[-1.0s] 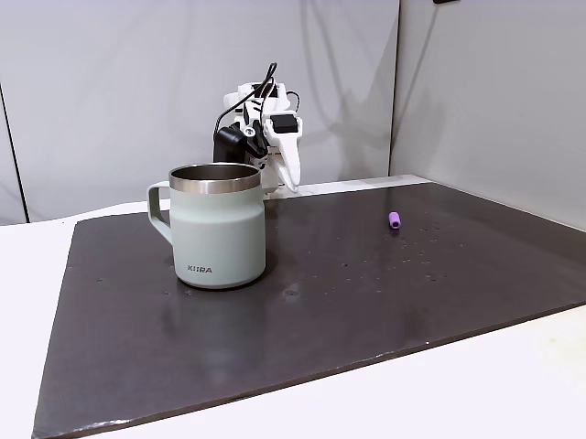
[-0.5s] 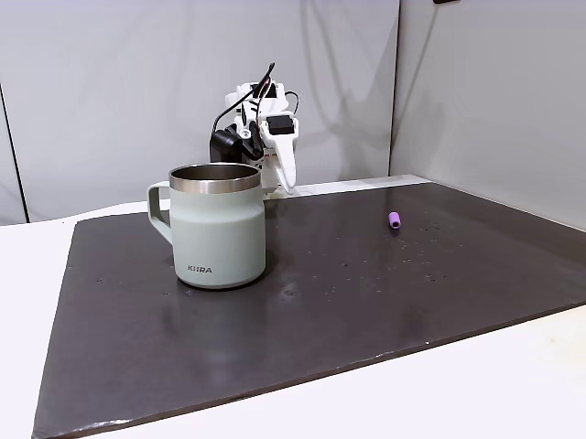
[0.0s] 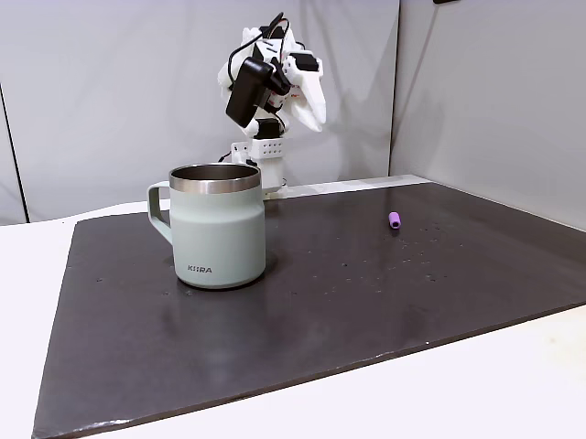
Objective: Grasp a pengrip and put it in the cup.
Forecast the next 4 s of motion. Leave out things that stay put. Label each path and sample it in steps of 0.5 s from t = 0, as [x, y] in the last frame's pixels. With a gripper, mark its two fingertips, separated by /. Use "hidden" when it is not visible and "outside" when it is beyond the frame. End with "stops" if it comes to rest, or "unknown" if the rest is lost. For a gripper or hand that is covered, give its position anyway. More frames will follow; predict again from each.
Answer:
purple pen grip: [395, 220] [395, 220] [395, 220] [395, 220] [394, 220] [387, 194] [352, 161] [277, 128] [216, 101]
white robot gripper: [323, 123]/[320, 130] [367, 130]/[359, 135] [406, 177]/[380, 175] [411, 209]/[381, 203] [404, 224]/[381, 217] [395, 199]/[379, 193] [358, 164]/[348, 160] [279, 128]/[276, 124] [216, 100]/[218, 96]

